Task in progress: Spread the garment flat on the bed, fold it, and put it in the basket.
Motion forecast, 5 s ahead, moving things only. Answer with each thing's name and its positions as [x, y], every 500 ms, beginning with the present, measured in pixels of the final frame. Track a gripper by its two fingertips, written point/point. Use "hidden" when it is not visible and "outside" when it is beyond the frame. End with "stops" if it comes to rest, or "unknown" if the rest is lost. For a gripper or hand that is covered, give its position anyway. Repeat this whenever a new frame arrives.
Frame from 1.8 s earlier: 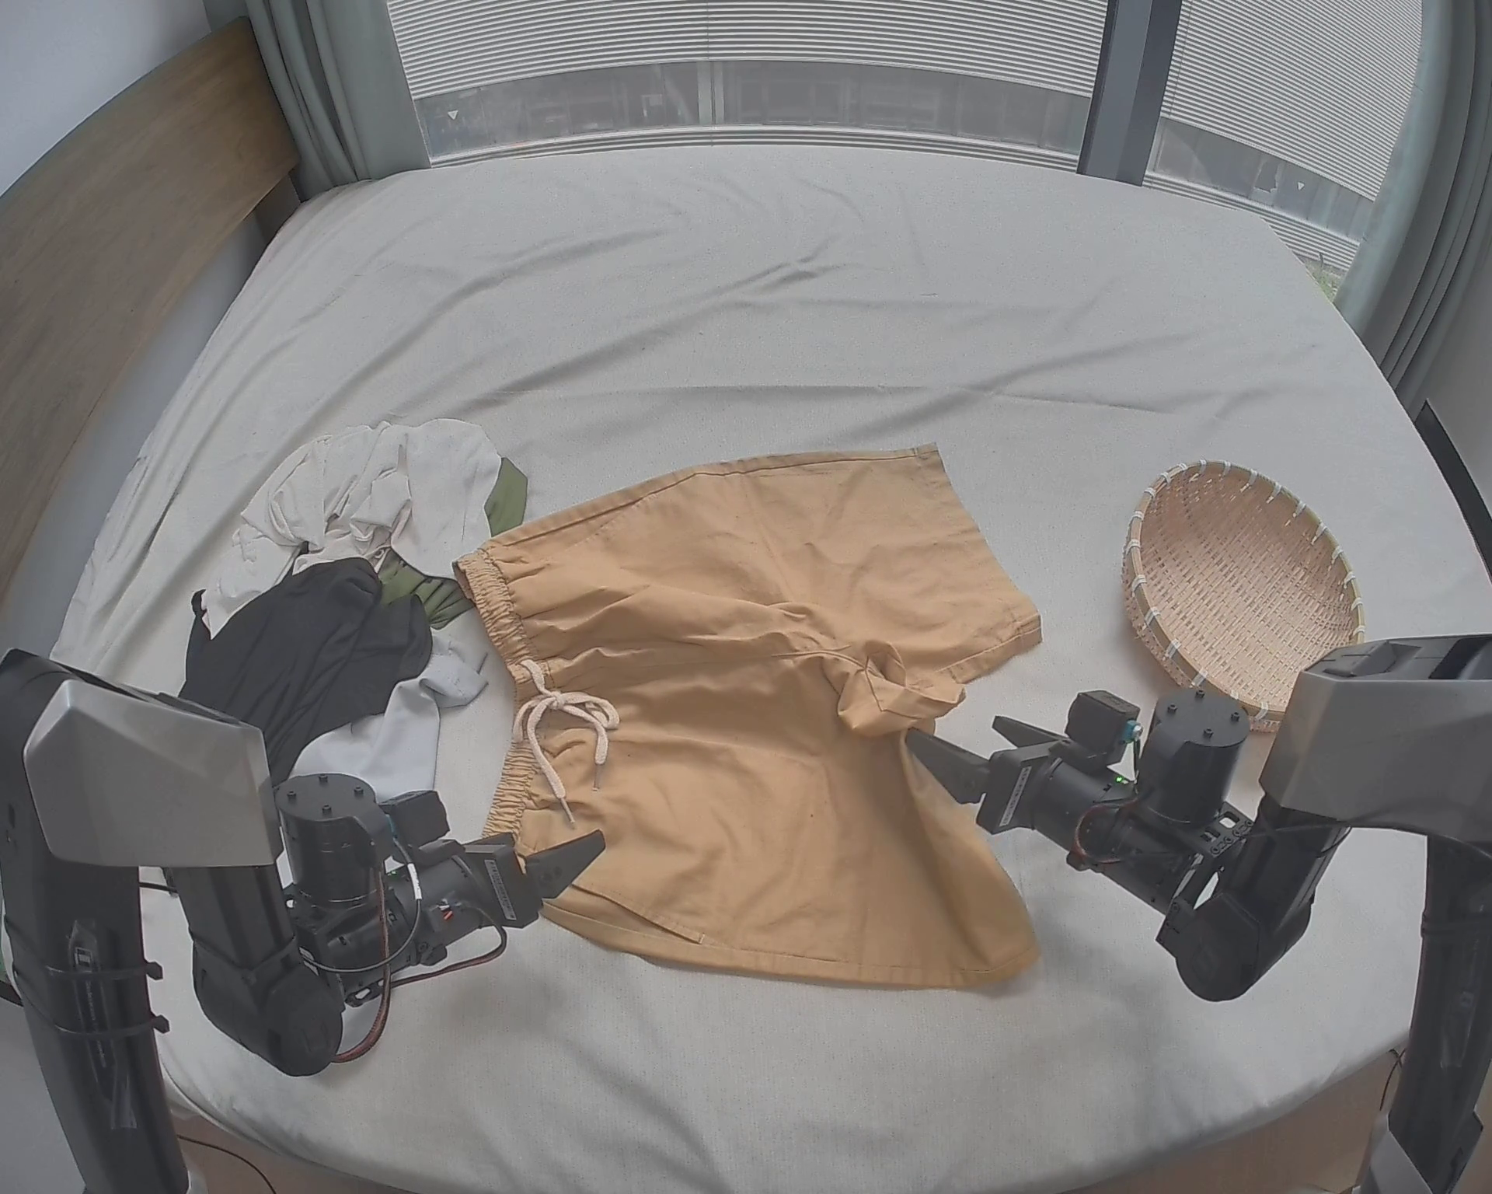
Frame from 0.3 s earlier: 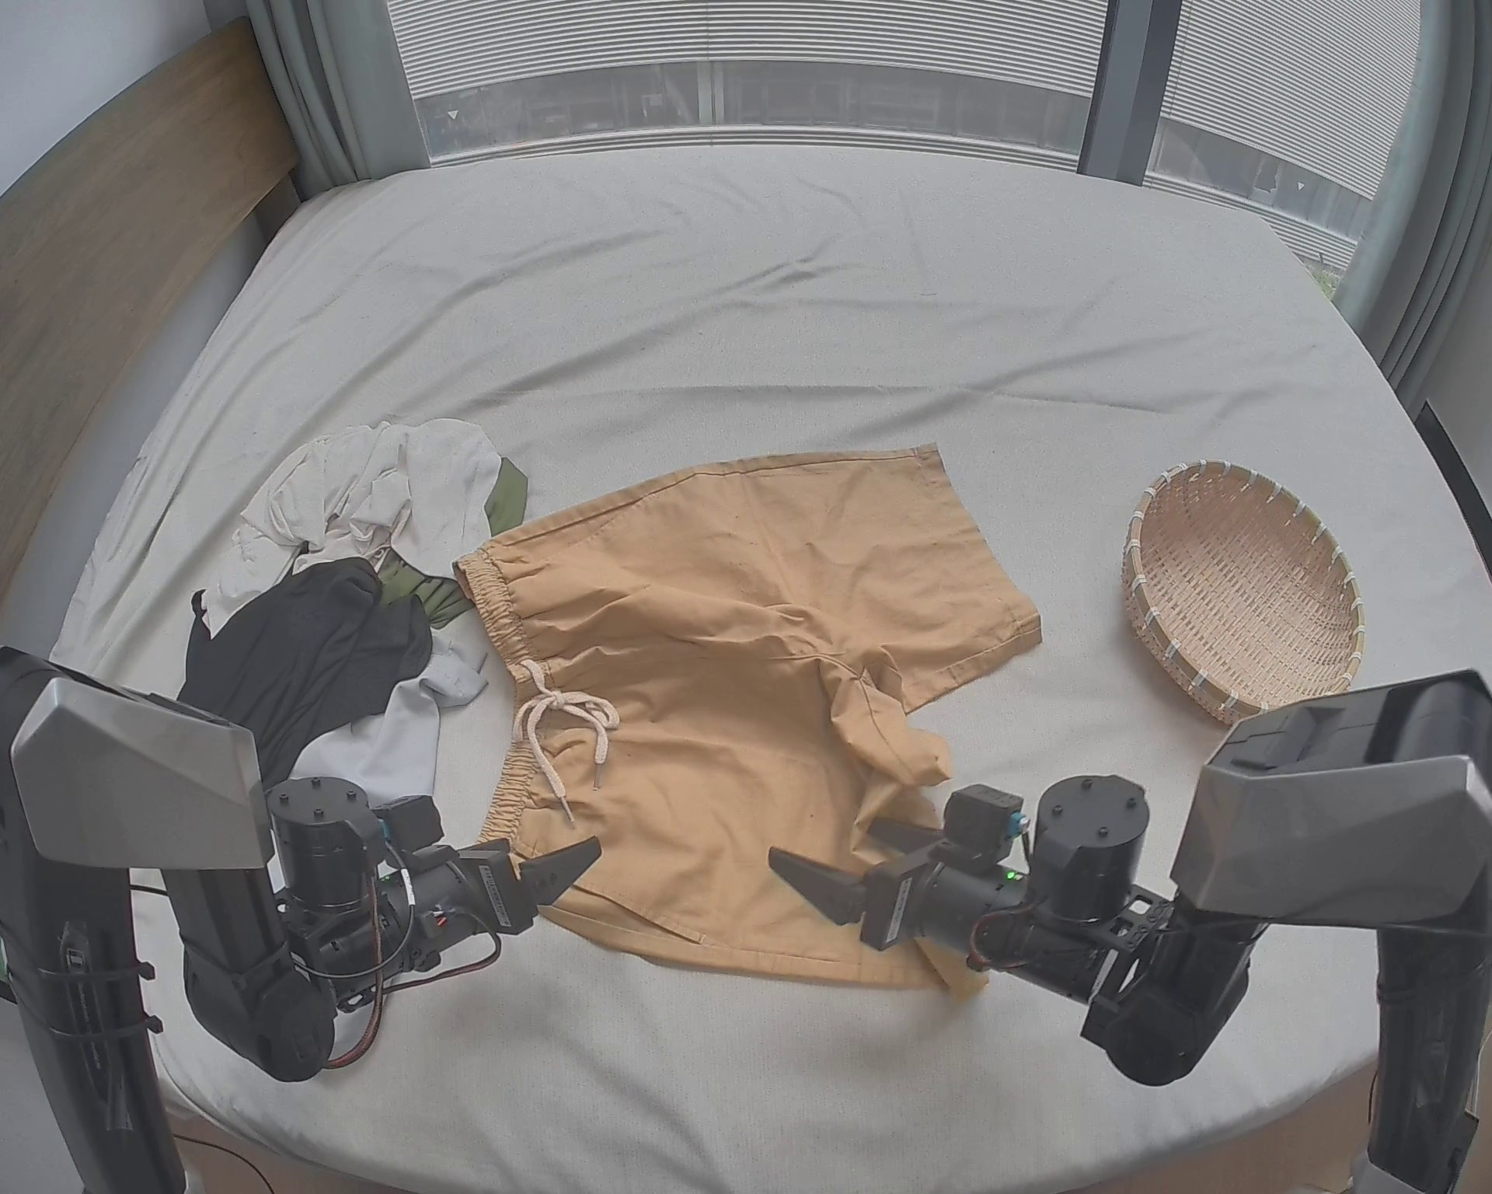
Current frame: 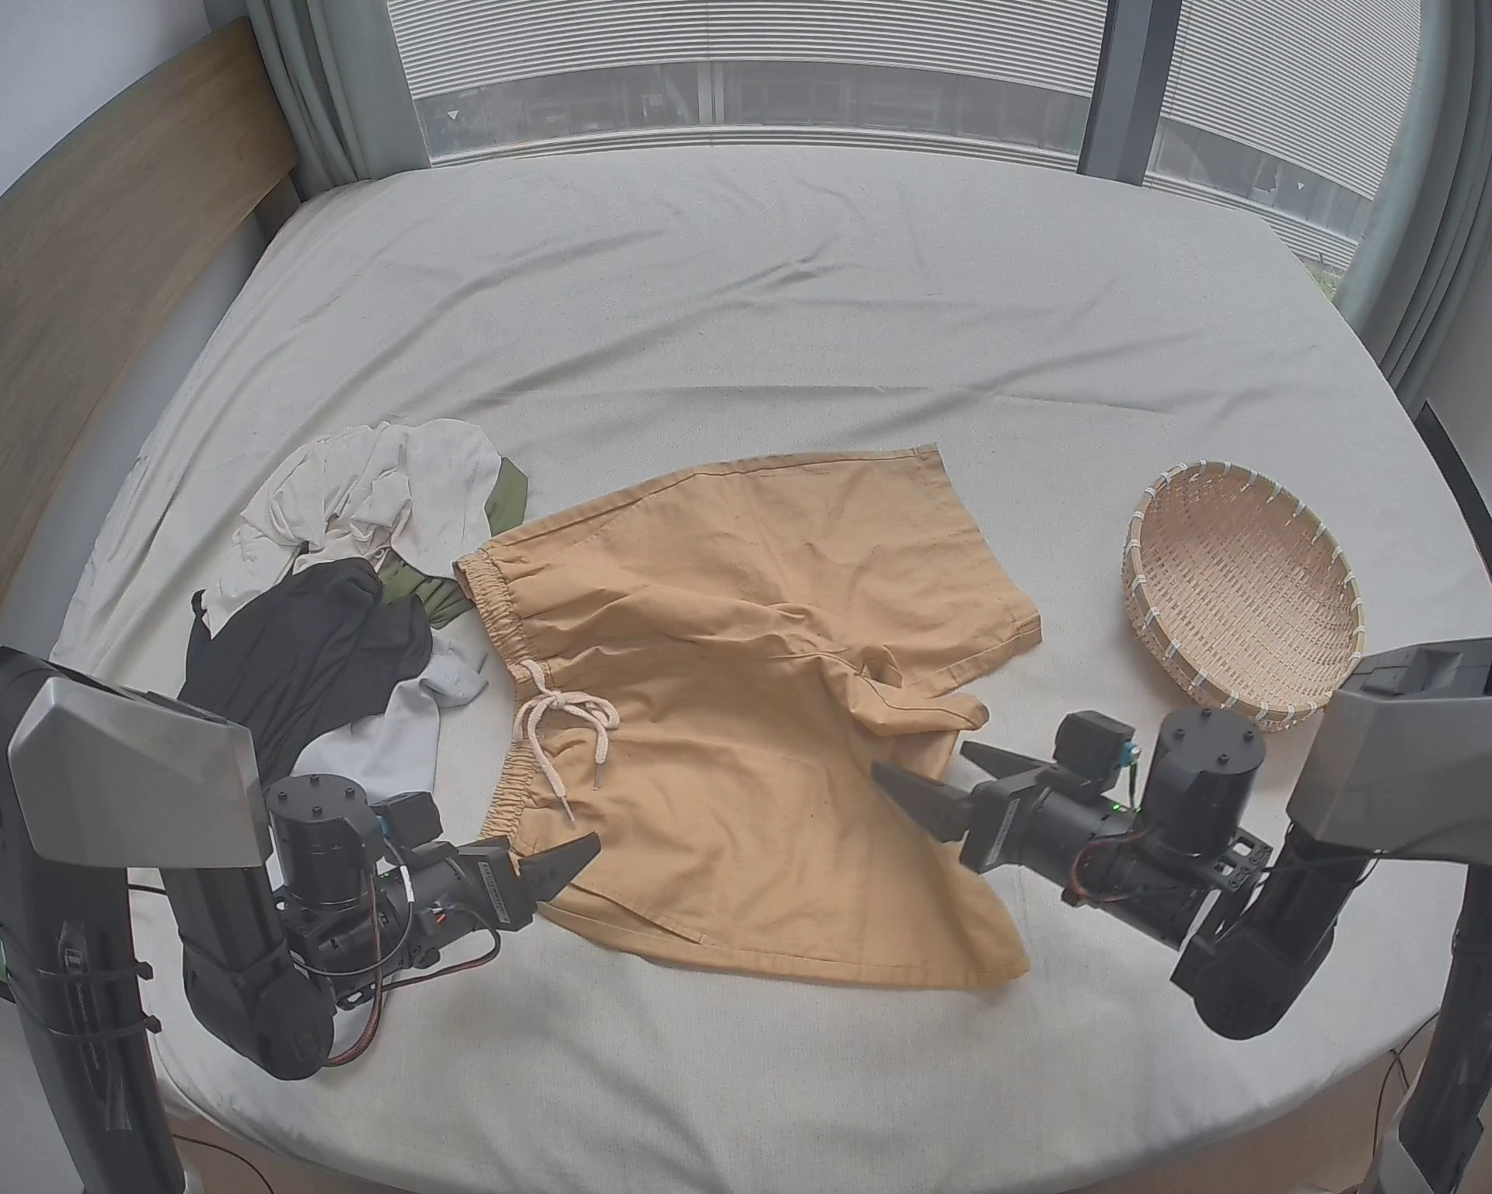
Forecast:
robot's right gripper: [894, 748]/[981, 734] [987, 712]/[1066, 714] [976, 739]/[1057, 730] [950, 757]/[1032, 740] [842, 738]/[928, 714] [843, 714]/[928, 691] [874, 704]/[913, 693] [970, 699]/[974, 698] [1050, 667]/[1054, 666] [1069, 652]/[1073, 653] [1030, 651]/[1081, 655]

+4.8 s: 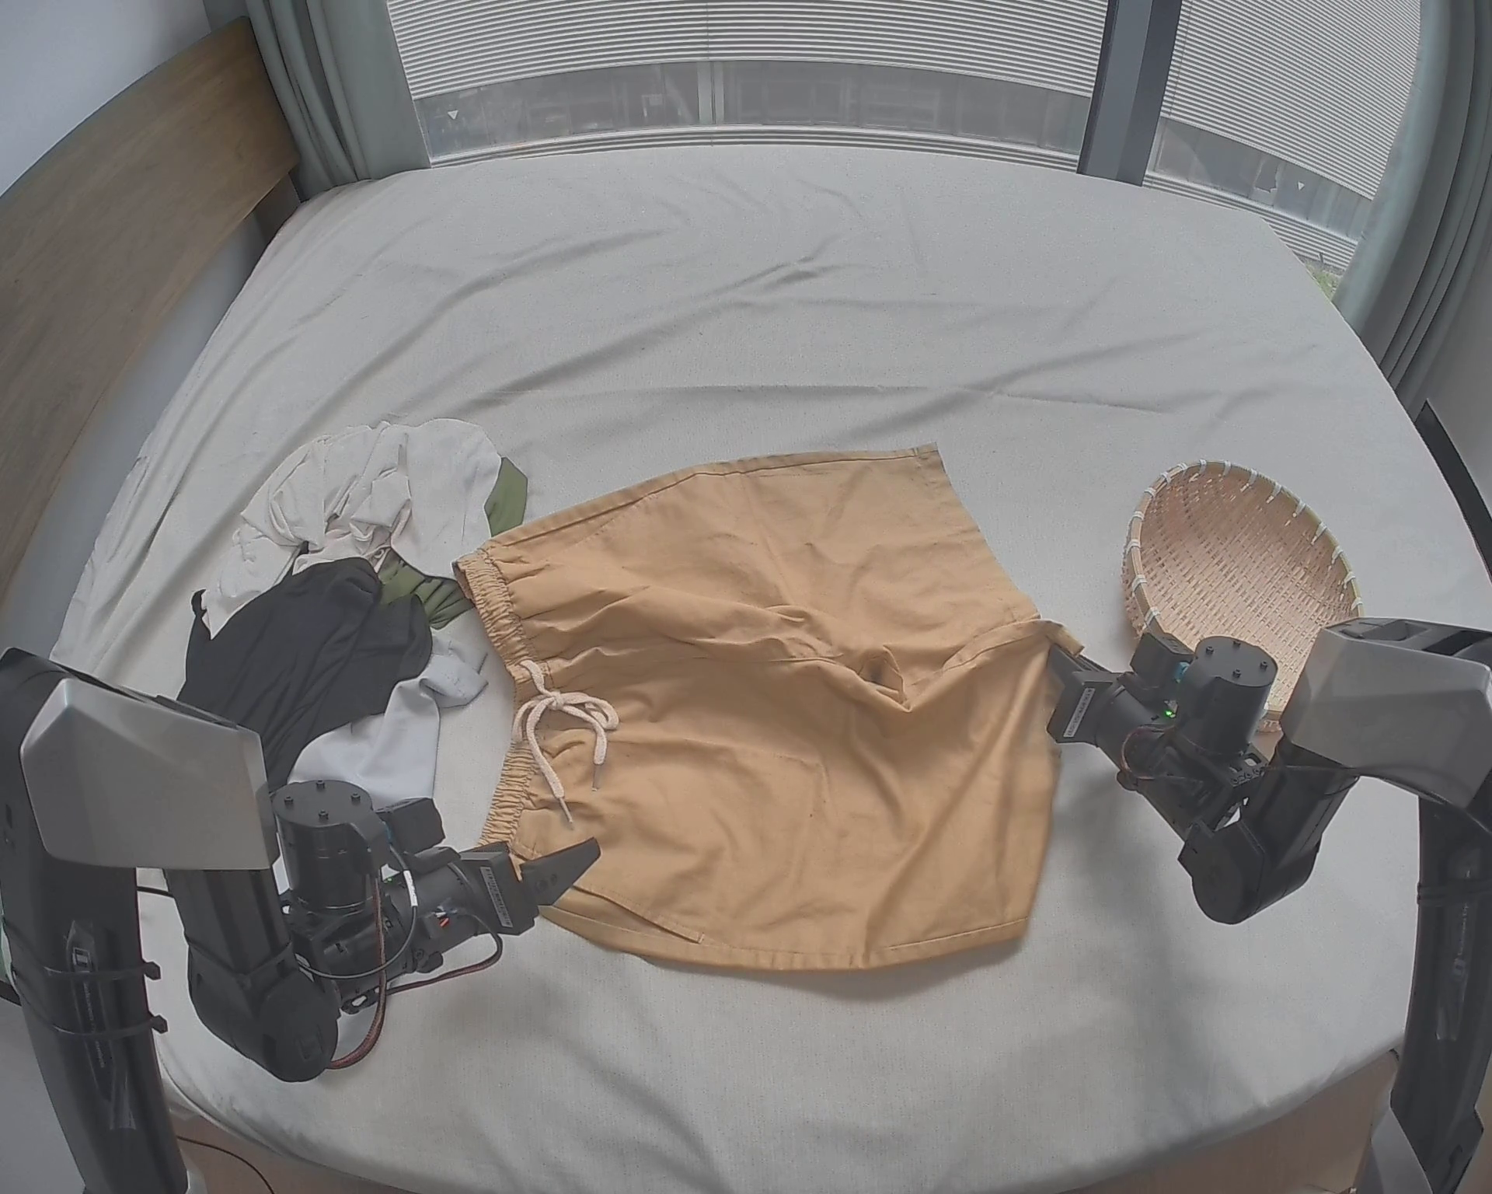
robot's right gripper: [1057, 645]/[1062, 646] [1017, 689]/[1102, 693] [1010, 743]/[1087, 758] [956, 740]/[1025, 763] [992, 756]/[1054, 782] [1061, 762]/[1116, 787] [1024, 873]/[1093, 885] [1021, 876]/[1032, 877] [1034, 839]/[1038, 839] [967, 788]/[972, 788] [894, 761]/[978, 762]

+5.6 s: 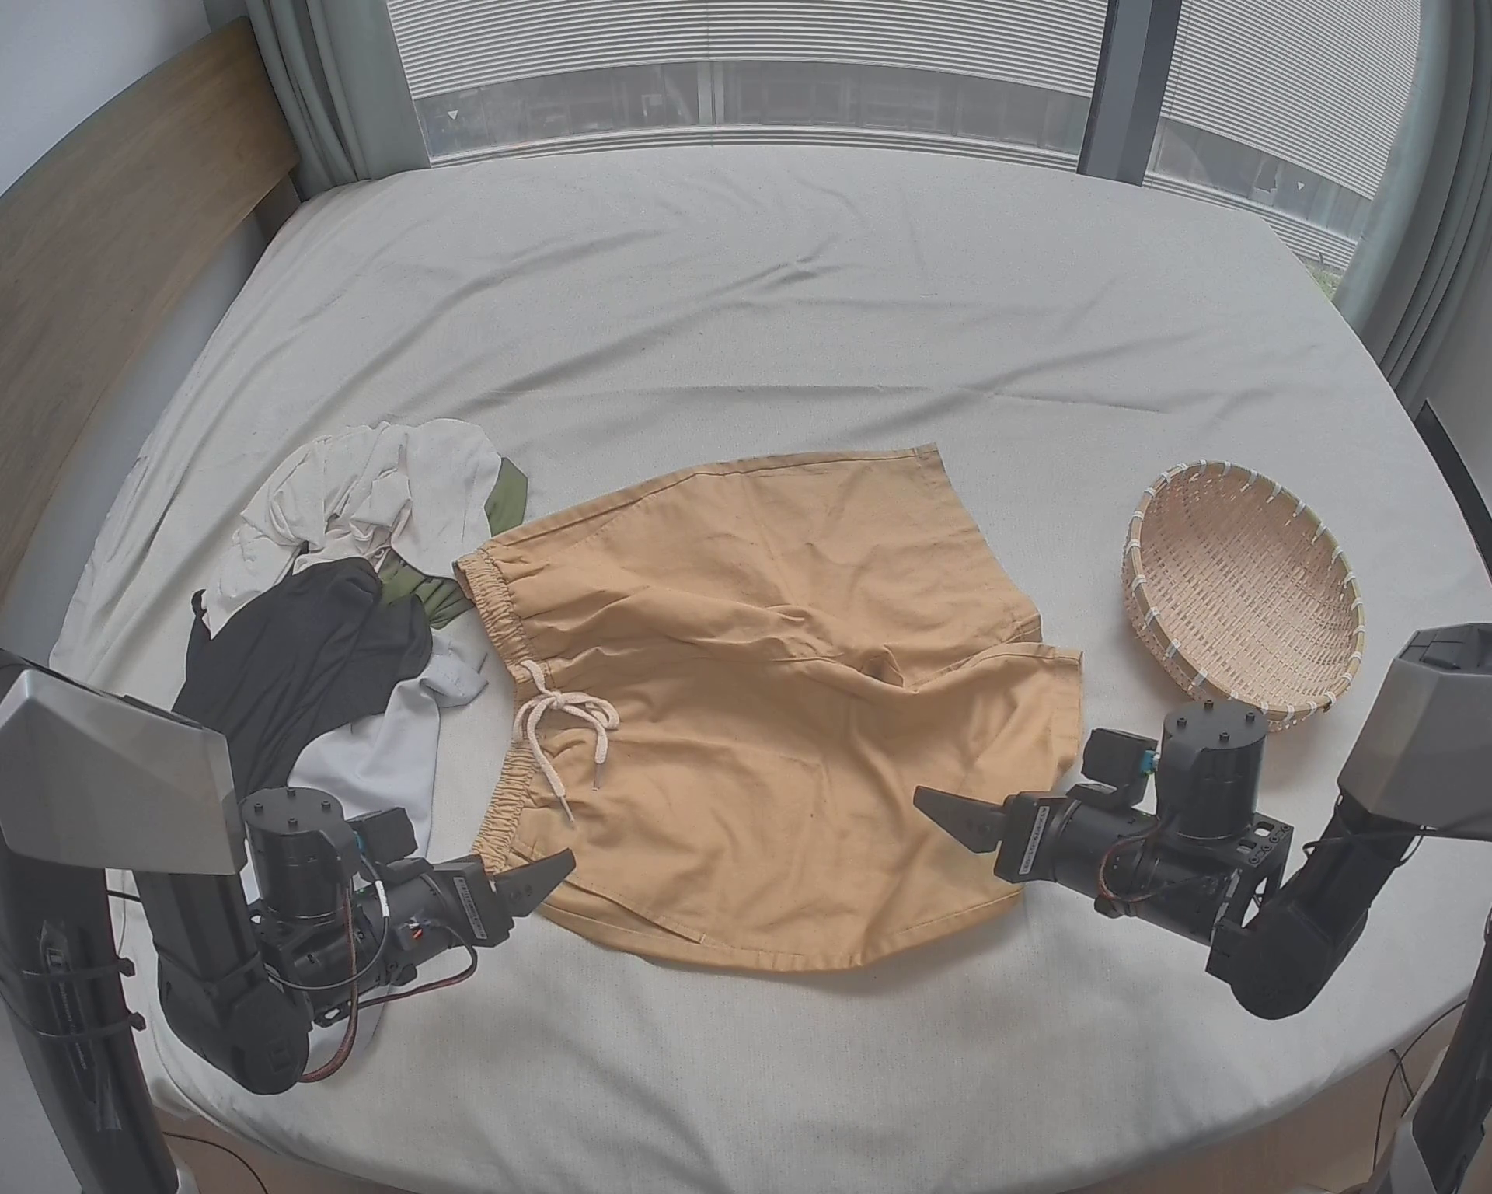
robot's left gripper: [481, 861]/[568, 858] [481, 861]/[568, 859] [482, 863]/[569, 860] [482, 868]/[569, 866] [480, 869]/[567, 866] [480, 866]/[567, 863] [477, 862]/[564, 859] [475, 859]/[562, 856] [473, 868]/[561, 865] [456, 880]/[543, 876] [453, 882]/[534, 864]
robot's right gripper: [923, 787]/[1012, 788] [927, 778]/[1017, 777] [848, 724]/[939, 727] [802, 749]/[893, 750] [844, 786]/[934, 794] [825, 770]/[911, 788] [861, 775]/[865, 776] [947, 804]/[952, 805] [1086, 903]/[1090, 904] [1084, 936]/[1106, 934] [1030, 922]/[1118, 915]

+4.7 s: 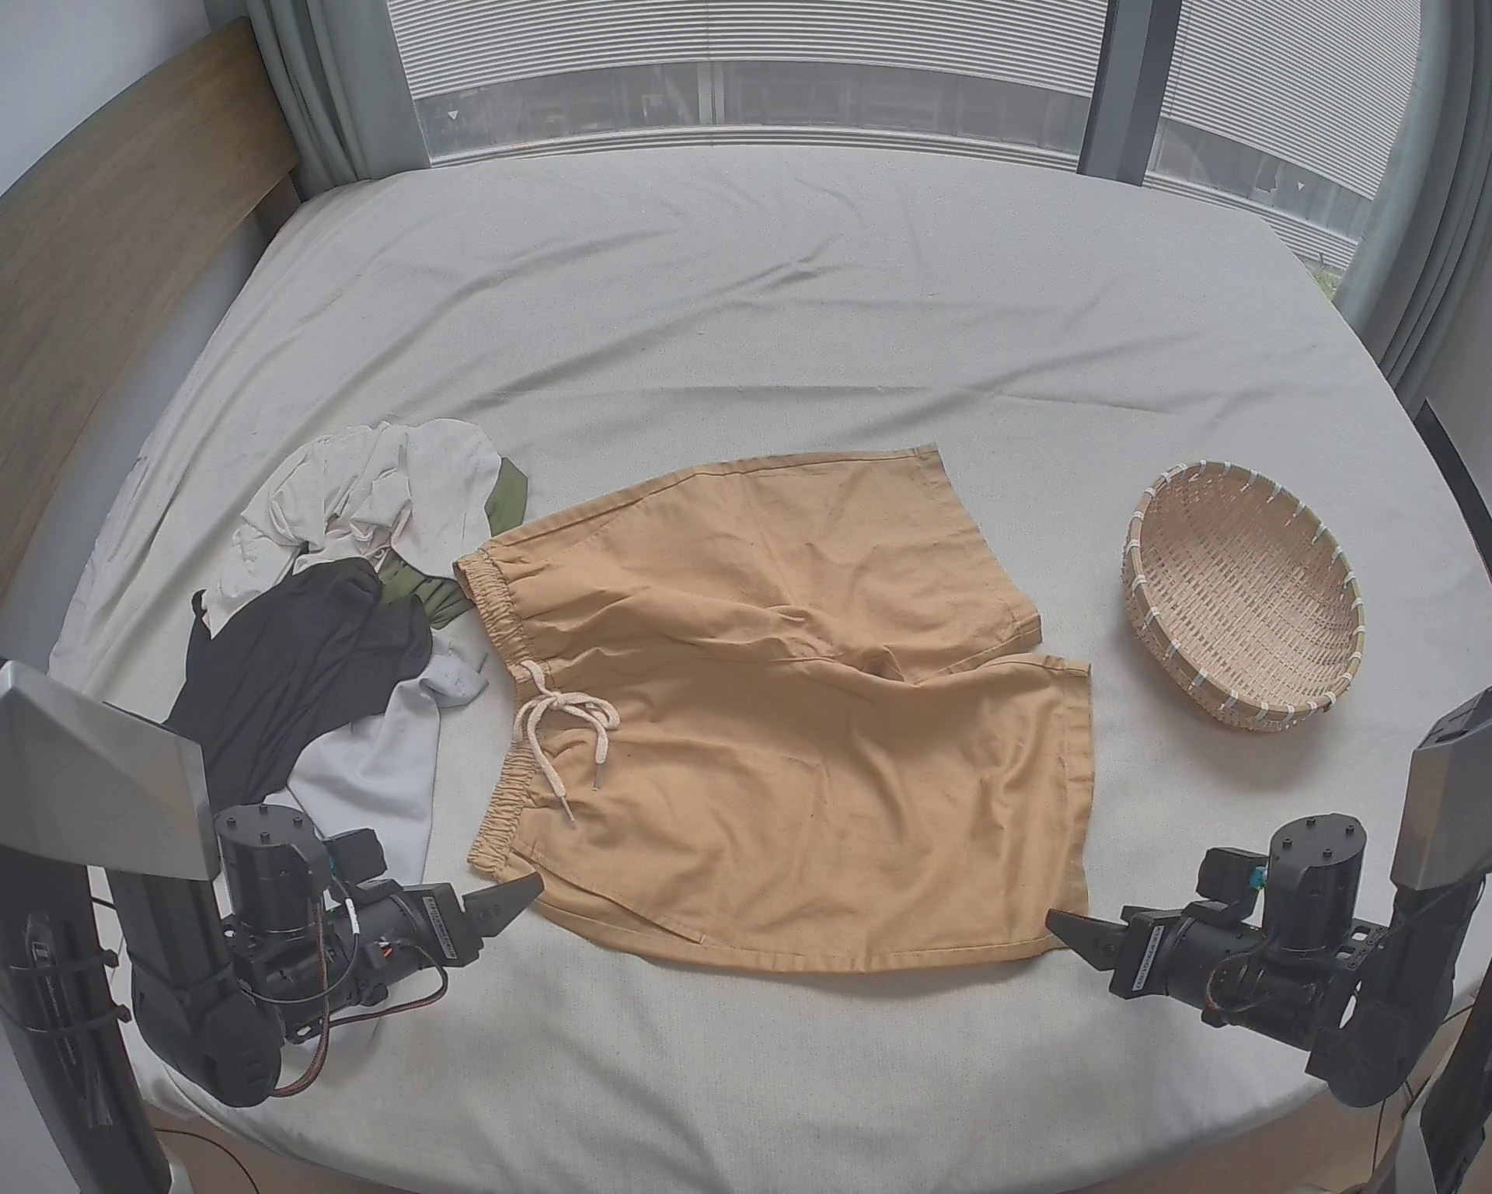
tan drawstring shorts: [776, 714] [776, 714] [776, 714] [767, 725] [755, 734] [753, 735] [756, 740] [758, 756] [758, 777] [745, 747] [756, 686]
robot's left gripper: [451, 889]/[536, 881] [465, 865]/[545, 844] [495, 842]/[526, 831] [453, 889]/[459, 887] [431, 901]/[437, 899] [432, 900]/[438, 898] [429, 903]/[435, 901] [440, 961]/[446, 960] [449, 1021]/[456, 1021] [423, 863]/[429, 862] [407, 772]/[412, 770]
robot's right gripper: [1051, 909]/[1130, 905] [1028, 924]/[1116, 916] [1031, 919]/[1119, 912] [1035, 923]/[1122, 917] [1024, 947]/[1110, 947] [1030, 946]/[1065, 948] [1061, 951]/[1066, 951] [1096, 981]/[1102, 980] [1107, 985]/[1112, 984] [1111, 800]/[1116, 800] [1098, 582]/[1103, 583]

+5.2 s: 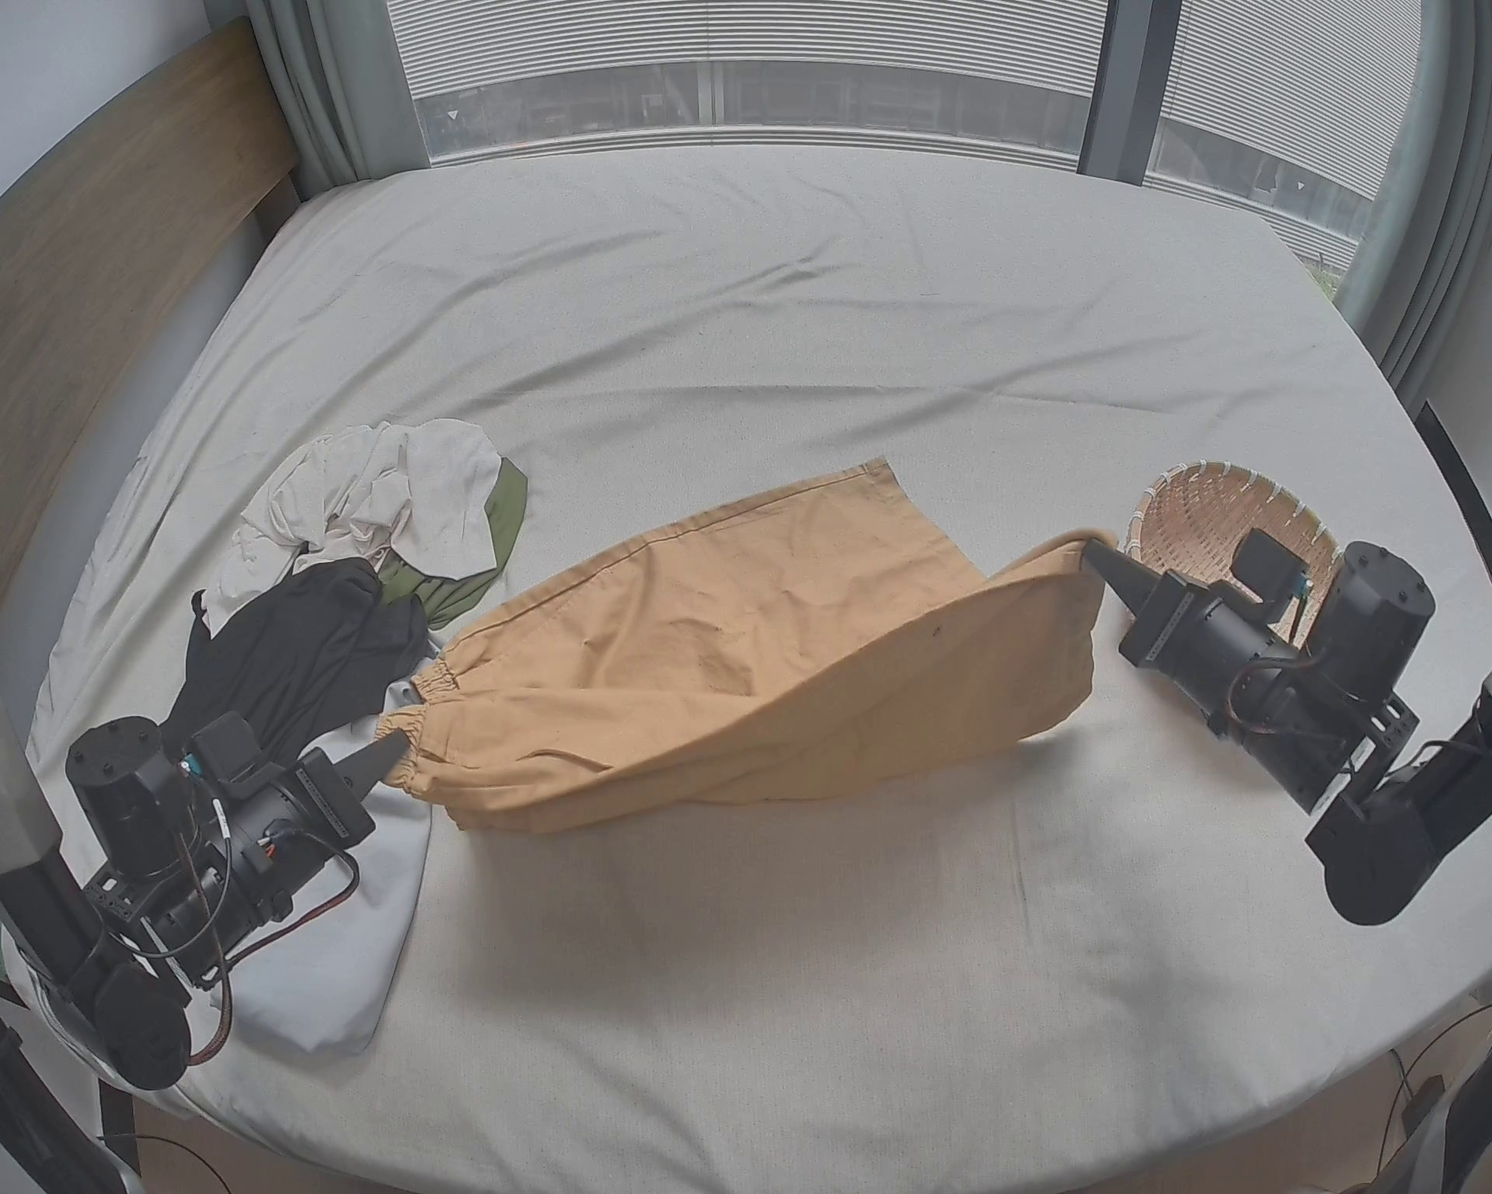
tan drawstring shorts: [769, 662] [767, 651] [754, 648] [744, 646] [734, 653] stops
robot's left gripper: [395, 735]/[399, 732] [392, 728]/[396, 725] [389, 716]/[393, 712] [404, 725]/[408, 721] [370, 739]/[427, 678] [423, 730]/[490, 677] [523, 747]/[606, 712] [541, 775]/[635, 759] [558, 788]/[654, 775] [555, 797]/[652, 784] [529, 818]/[625, 805]
robot's right gripper: [1094, 533]/[1099, 535] [1049, 476]/[1053, 478] [995, 430]/[1000, 432] [965, 449]/[970, 451] [924, 441]/[1002, 469] [944, 567]/[1025, 589] [992, 633]/[1062, 665] [973, 657]/[1039, 693] [942, 632]/[1005, 672] [927, 598]/[973, 633] [962, 614]/[966, 617]

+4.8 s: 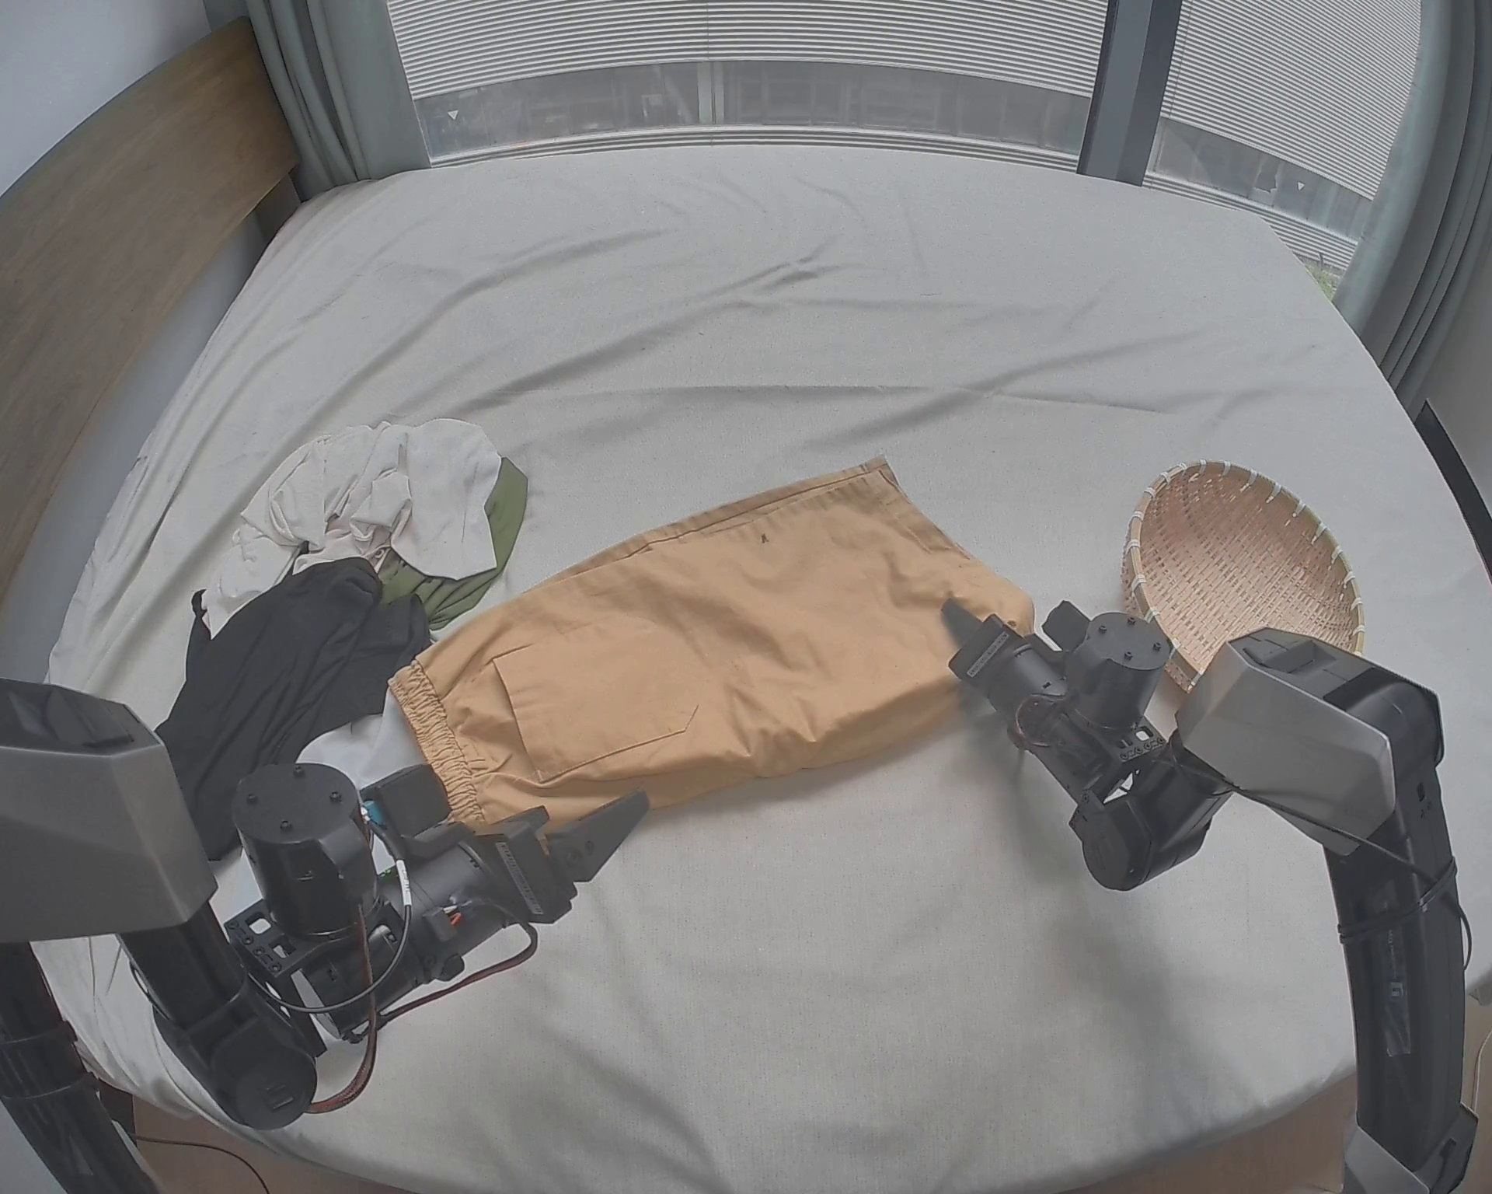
tan drawstring shorts: [730, 651] [751, 679] [804, 730] [829, 760] [839, 772] [839, 772] [824, 782] [800, 798] [825, 795] [850, 793] [880, 790]
robot's left gripper: [542, 812]/[639, 800] [506, 820]/[601, 803] [494, 823]/[588, 805] [506, 855]/[601, 839] [501, 860]/[592, 837] [530, 816]/[614, 787] [567, 799]/[577, 795] [502, 806]/[513, 802] [489, 810]/[500, 807] [573, 770]/[585, 767] [766, 714]/[779, 713]
robot's right gripper: [953, 601]/[956, 603] [986, 666]/[991, 668] [1054, 752]/[1059, 753] [1064, 798]/[1115, 801] [1129, 744]/[1209, 759] [1152, 720]/[1231, 738] [1145, 723]/[1224, 740] [1134, 726]/[1212, 744] [1121, 729]/[1199, 748] [1108, 733]/[1186, 753] [1086, 728]/[1164, 748]

